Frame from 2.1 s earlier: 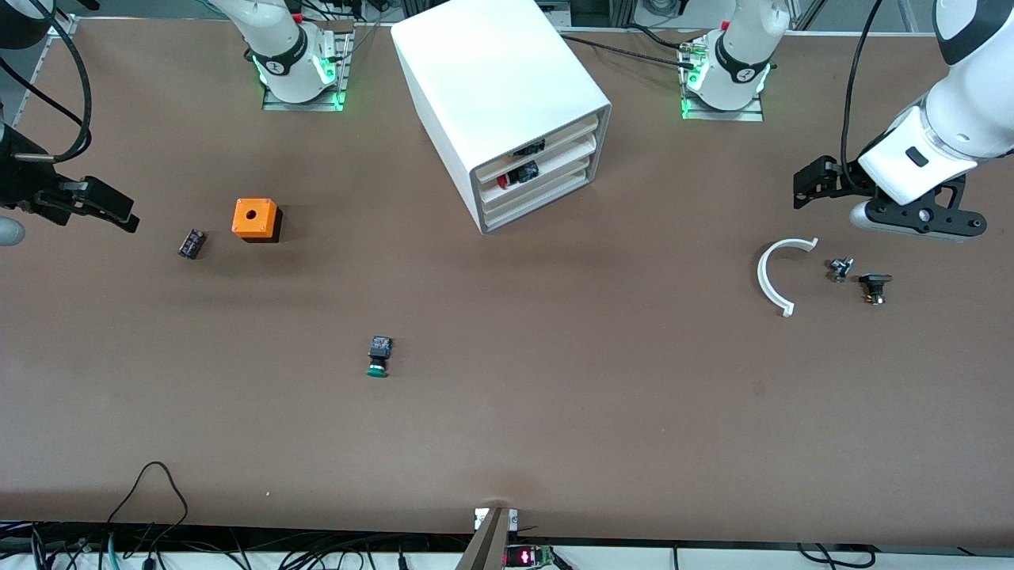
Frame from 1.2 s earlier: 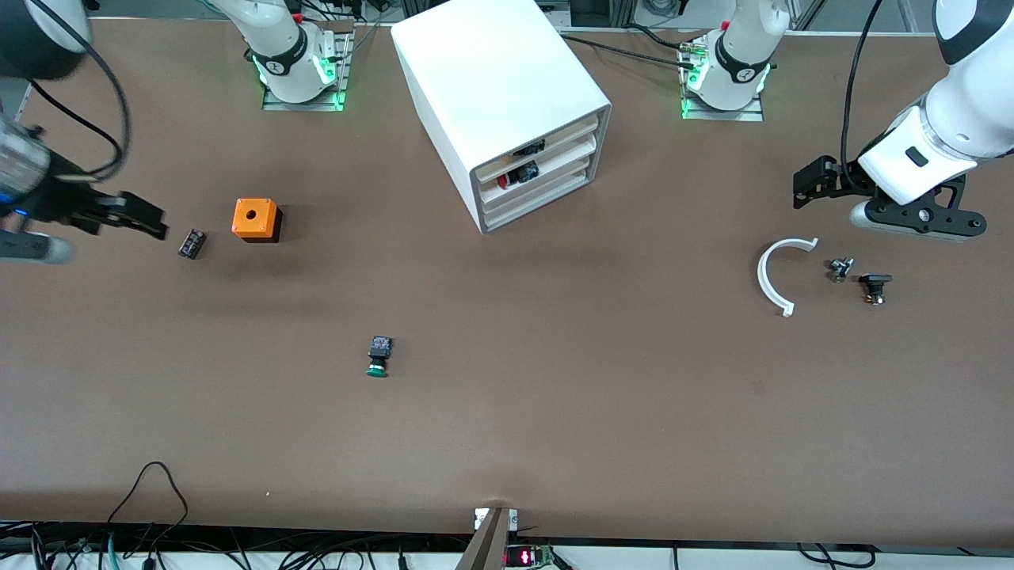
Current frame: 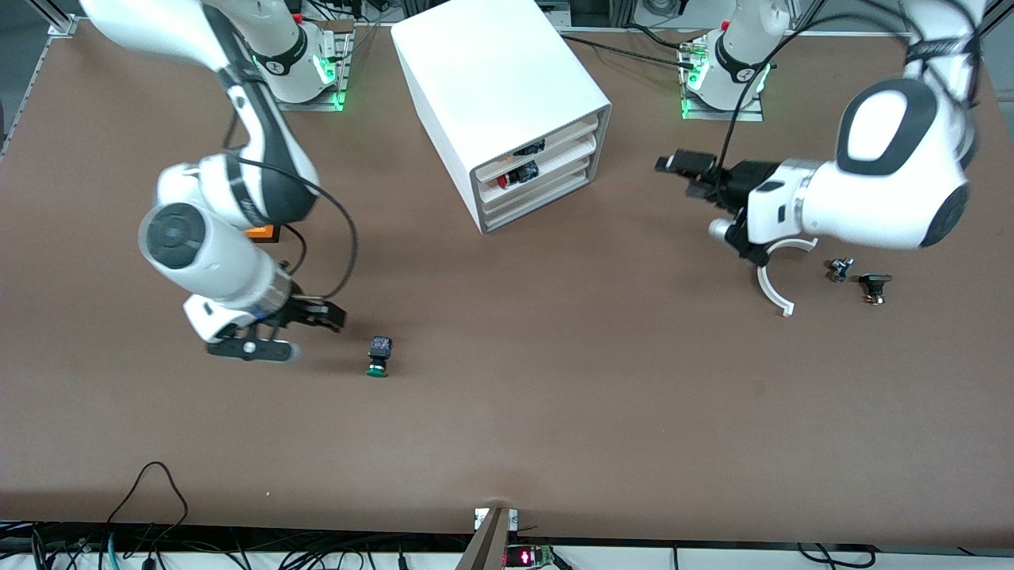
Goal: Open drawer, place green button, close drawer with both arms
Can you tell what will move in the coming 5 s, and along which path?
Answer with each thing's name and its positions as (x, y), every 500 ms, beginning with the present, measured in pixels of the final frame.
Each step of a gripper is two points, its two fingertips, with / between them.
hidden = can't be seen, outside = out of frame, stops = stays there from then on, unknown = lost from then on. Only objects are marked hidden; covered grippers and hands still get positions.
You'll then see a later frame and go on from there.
green push button: (379, 356) (379, 356) (379, 356) (379, 356) (379, 361) (380, 357) (387, 345) (400, 330) (456, 292) (518, 250) (548, 254)
white drawer: (517, 161) (517, 161) (517, 161) (517, 161) (517, 161) (517, 161) (522, 168) (536, 187) (552, 210) stops
robot's left gripper: (659, 164)/(686, 188) (620, 200)/(627, 224) (591, 201)/(592, 222) (576, 188)/(576, 204) (567, 185)/(567, 199) (554, 178)/(554, 185) (553, 177)/(553, 181) (575, 210)/(575, 213) (601, 238)/(601, 242) (616, 234)/(618, 252) (650, 227)/(666, 240)
robot's right gripper: (285, 323)/(333, 327) (338, 334)/(383, 335) (356, 344)/(397, 344) (361, 349)/(396, 349) (367, 353)/(384, 351) (378, 362)/(397, 359) (388, 333)/(407, 336) (407, 313)/(423, 326) (461, 279)/(471, 297) (531, 231)/(539, 249) (554, 243)/(561, 259)

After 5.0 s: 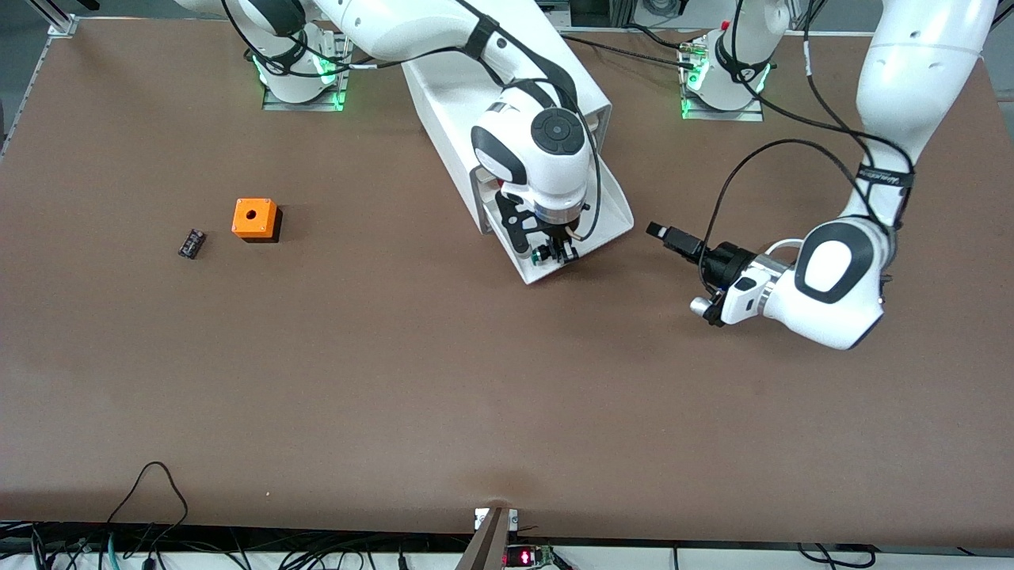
green push button: (548, 253) (551, 258) (558, 254) (559, 253) (559, 253) (559, 253) (559, 253) (559, 253) (557, 250) (544, 234) (529, 209)
white drawer: (553, 214) (553, 214) (553, 214) (553, 214) (553, 214) (553, 214) (553, 214) (553, 214) (551, 211) (540, 195) (525, 174)
robot's left gripper: (648, 228)/(664, 241) (690, 230)/(728, 238) (708, 250)/(758, 264) (710, 268)/(758, 282) (693, 276)/(742, 283) (642, 291)/(687, 287) (609, 298)/(651, 287) (589, 281)/(628, 267) (580, 275)/(618, 260) (559, 249)/(597, 235) (543, 219)/(582, 208)
robot's right gripper: (554, 242)/(561, 258) (557, 248)/(563, 264) (565, 231)/(576, 261) (527, 264)/(546, 302) (415, 295)/(454, 327) (295, 321)/(343, 341) (204, 318)/(257, 323) (153, 295)/(207, 298) (136, 269)/(192, 271) (136, 262)/(193, 263) (150, 263)/(206, 265)

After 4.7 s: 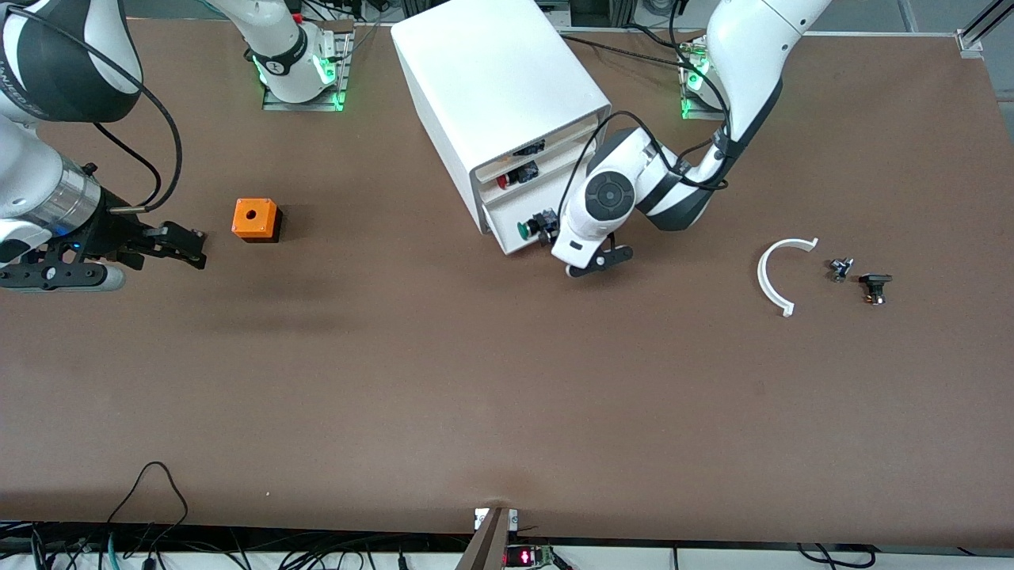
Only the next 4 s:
green push button: (537, 225) (525, 200) (523, 196) stops
white drawer: (534, 187) (520, 166) stops
robot's left gripper: (551, 238)/(589, 225) (540, 212)/(579, 202) (532, 201)/(571, 191) (532, 200)/(570, 190) (593, 223)/(640, 218) (712, 240)/(766, 251) (797, 205)/(860, 215) (818, 190)/(879, 198) (811, 185)/(874, 195)
robot's right gripper: (143, 265)/(201, 264) (155, 259)/(210, 263) (156, 243)/(216, 245) (145, 230)/(205, 233) (135, 229)/(195, 234) (132, 224)/(192, 229) stops

